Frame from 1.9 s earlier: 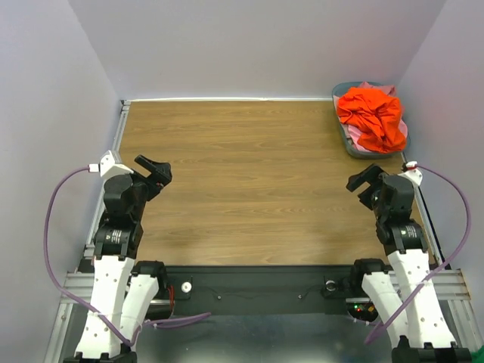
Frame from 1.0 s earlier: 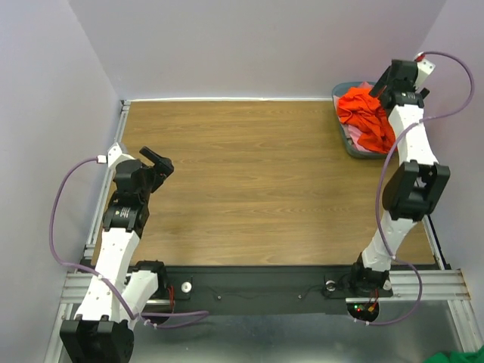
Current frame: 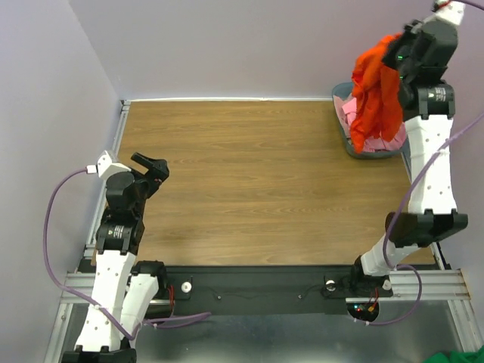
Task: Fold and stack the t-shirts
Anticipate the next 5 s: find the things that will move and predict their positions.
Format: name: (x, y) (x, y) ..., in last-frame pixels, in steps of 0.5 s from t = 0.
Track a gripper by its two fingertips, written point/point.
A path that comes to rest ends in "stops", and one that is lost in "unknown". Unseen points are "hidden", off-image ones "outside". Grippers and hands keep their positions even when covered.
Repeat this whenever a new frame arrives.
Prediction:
orange t-shirt: (377, 94) (259, 118) (258, 160) (258, 155) (260, 152) (260, 152) (260, 152) (260, 153) (260, 154) (260, 153) (244, 191)
robot's left gripper: (145, 178)/(162, 161) (145, 186)/(162, 168) (147, 188)/(164, 170) (172, 184)/(189, 168) (190, 169)/(204, 158) (205, 160)/(205, 160) (201, 174)/(201, 174) (195, 173)/(197, 171) (192, 168)/(207, 158) (200, 158)/(200, 158) (180, 204)/(180, 204)
robot's right gripper: (389, 43)/(389, 43) (272, 57)/(272, 57) (321, 172)/(347, 181) (260, 200)/(285, 198) (241, 193)/(265, 195) (246, 189)/(266, 194) (264, 191)/(264, 191) (289, 193)/(289, 193) (302, 199)/(302, 199) (309, 187)/(309, 187) (333, 182)/(333, 182)

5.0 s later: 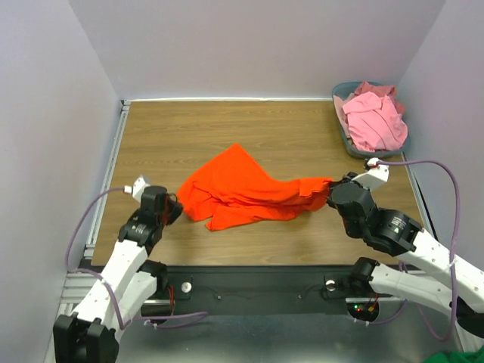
orange t-shirt: (244, 191) (240, 196) (237, 197) (237, 197) (238, 196) (248, 178) (252, 123) (250, 138) (270, 172) (251, 191) (247, 185)
robot's left gripper: (180, 204)/(180, 204) (171, 201)/(188, 182) (221, 143)/(243, 136) (230, 150)/(248, 147) (238, 148)/(238, 148) (204, 108)/(204, 108) (123, 90)/(123, 90) (77, 98)/(77, 98) (137, 92)/(137, 92) (173, 129)/(193, 119) (164, 135)/(185, 122)
robot's right gripper: (333, 182)/(333, 182) (332, 187)/(332, 187) (325, 191)/(325, 191) (320, 190)/(320, 190) (319, 191)/(319, 191) (333, 137)/(333, 137) (363, 68)/(363, 68) (428, 57)/(428, 57) (341, 57)/(341, 57) (288, 115)/(310, 120) (293, 133)/(316, 139)

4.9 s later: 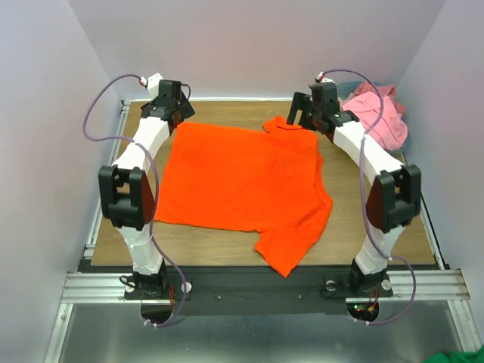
orange t-shirt: (247, 185) (247, 185) (247, 185) (247, 177) (247, 172) (247, 171) (247, 171) (247, 170) (247, 170) (247, 170) (246, 163)
robot's left gripper: (164, 125)/(185, 113) (170, 151)/(191, 140) (186, 138)/(206, 128) (174, 134)/(192, 123) (173, 130)/(190, 119) (145, 160)/(164, 142) (146, 225)/(161, 205) (155, 212)/(156, 210) (156, 208)/(156, 208) (159, 205)/(159, 205) (163, 191)/(163, 191)
robot's right gripper: (290, 118)/(313, 124) (297, 154)/(320, 161) (301, 145)/(321, 156) (301, 141)/(319, 152) (303, 129)/(321, 139) (281, 143)/(304, 147) (293, 182)/(316, 189) (288, 194)/(310, 201) (273, 248)/(297, 242) (289, 239)/(290, 239) (300, 197)/(300, 197)

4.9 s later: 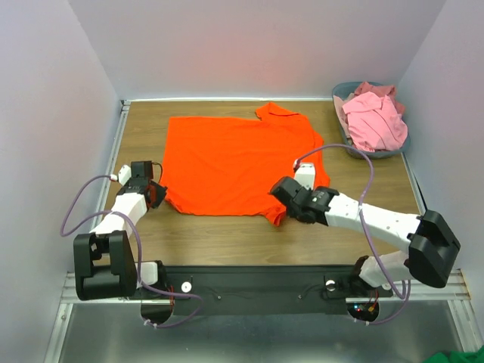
orange t-shirt: (247, 165) (244, 155) (244, 152) (244, 151) (244, 151) (244, 151) (244, 151) (244, 151) (244, 152) (246, 162) (249, 185)
robot's left gripper: (162, 195)/(162, 195) (163, 170)/(163, 170) (161, 158)/(166, 151) (153, 162)/(169, 144) (156, 195)/(173, 177) (149, 181)/(166, 163) (163, 167)/(180, 151) (165, 163)/(182, 148) (174, 159)/(191, 145) (178, 183)/(195, 168) (166, 209)/(182, 190)
robot's right gripper: (296, 206)/(296, 206) (304, 168)/(304, 168) (300, 145)/(303, 145) (281, 151)/(304, 150) (264, 161)/(285, 162) (256, 124)/(276, 126) (284, 151)/(308, 154) (268, 141)/(291, 139) (286, 167)/(311, 170) (294, 193)/(318, 199) (303, 209)/(327, 215)

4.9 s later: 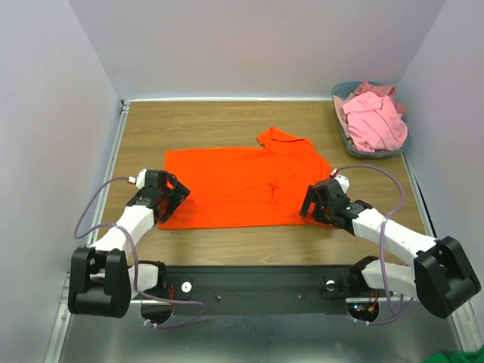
orange t-shirt: (249, 185) (249, 185) (249, 185) (249, 185) (249, 185) (249, 185) (249, 187) (251, 196) (251, 199) stops
robot's left gripper: (171, 210)/(187, 192) (152, 162)/(170, 143) (164, 162)/(179, 150) (164, 156)/(172, 149) (168, 152)/(168, 152) (169, 152)/(169, 152) (170, 159)/(170, 159) (168, 168)/(168, 168) (165, 173)/(165, 173) (151, 191)/(168, 173) (166, 184)/(184, 167)
robot's right gripper: (302, 210)/(326, 218) (278, 149)/(303, 150) (264, 130)/(287, 127) (264, 133)/(285, 130) (273, 133)/(283, 131) (280, 134)/(281, 134) (286, 142)/(287, 142) (299, 165)/(300, 165) (303, 184)/(303, 184) (298, 195)/(322, 197) (271, 178)/(294, 178)

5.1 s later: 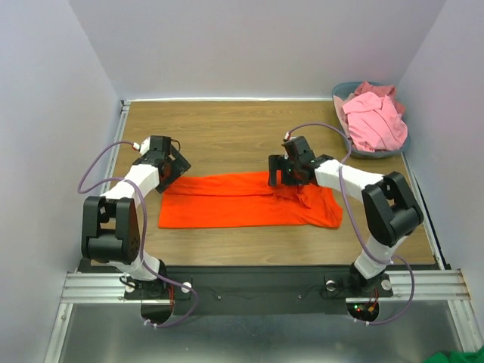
orange t-shirt: (252, 200) (252, 217) (252, 217) (251, 217) (246, 218) (242, 220) stops
robot's left gripper: (168, 184)/(186, 168) (163, 195)/(182, 179) (158, 199)/(176, 182) (174, 176)/(192, 160) (170, 183)/(188, 167) (168, 184)/(186, 168) (178, 182)/(197, 167) (170, 191)/(187, 175) (164, 199)/(181, 183) stops
robot's right gripper: (269, 183)/(292, 182) (271, 214)/(293, 212) (270, 224)/(289, 222) (259, 203)/(279, 199) (240, 219)/(257, 212) (250, 211)/(272, 207) (274, 202)/(297, 205) (305, 197)/(329, 206) (306, 207)/(314, 210) (300, 218)/(305, 220) (296, 216)/(301, 218)

